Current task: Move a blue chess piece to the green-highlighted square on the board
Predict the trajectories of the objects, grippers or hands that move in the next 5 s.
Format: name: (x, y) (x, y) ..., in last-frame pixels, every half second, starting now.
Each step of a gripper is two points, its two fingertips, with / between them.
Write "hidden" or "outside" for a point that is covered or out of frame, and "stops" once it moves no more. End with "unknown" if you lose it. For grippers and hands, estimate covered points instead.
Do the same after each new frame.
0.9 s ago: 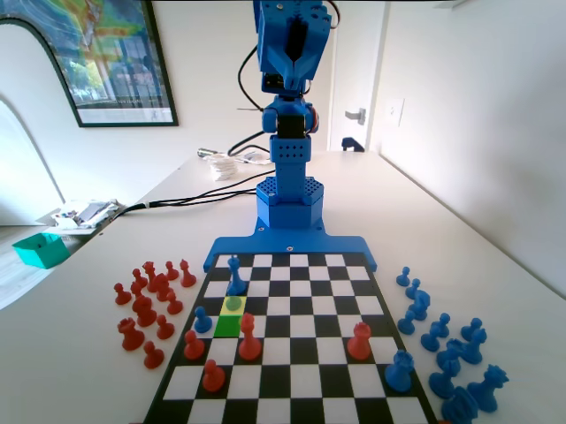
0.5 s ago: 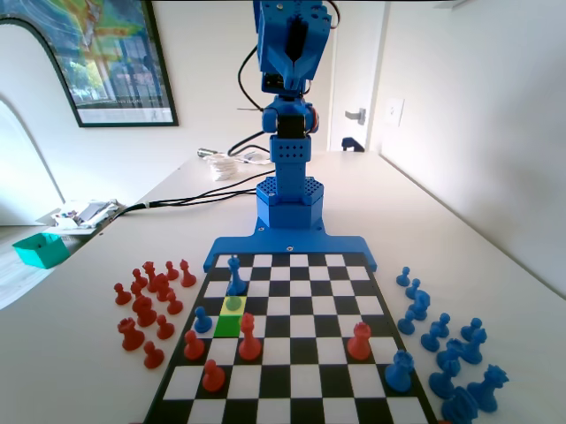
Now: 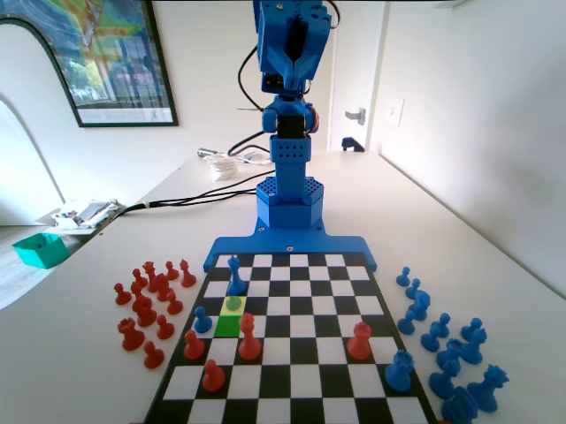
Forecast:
gripper: (301, 113)/(301, 113) (302, 113)/(302, 113) (301, 121)/(301, 121) (283, 145)/(283, 145) (232, 212)/(231, 212) (191, 262)/(191, 261) (179, 316)/(179, 316) (232, 321)/(232, 321) (237, 310)/(232, 299) (229, 319)/(223, 306) (231, 327)/(226, 314)

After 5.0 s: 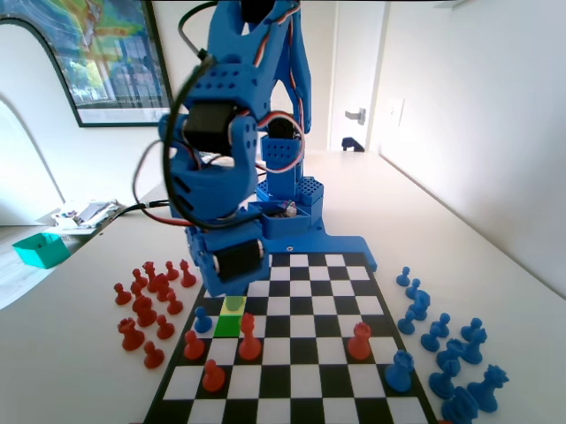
blue pawn: (233, 299) (233, 299) (233, 299) (230, 302) (218, 305) (227, 315) (227, 321) stops
gripper: (231, 327)/(226, 314) (241, 326)/(236, 315) (238, 326)/(237, 323) (234, 329)/(233, 327) (226, 344)/(225, 342) (228, 354)/(224, 345) (237, 346)/(230, 333) (245, 314)/(237, 303) (282, 212)/(278, 211) (305, 113)/(305, 113) (302, 123)/(302, 123)

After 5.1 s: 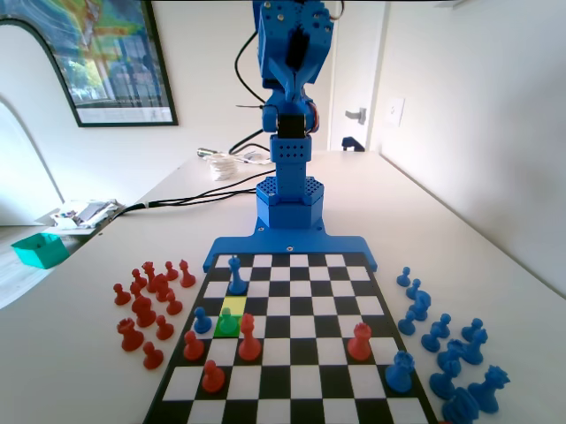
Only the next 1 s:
gripper: (302, 126)/(302, 126) (302, 116)/(302, 116) (299, 110)/(299, 110)

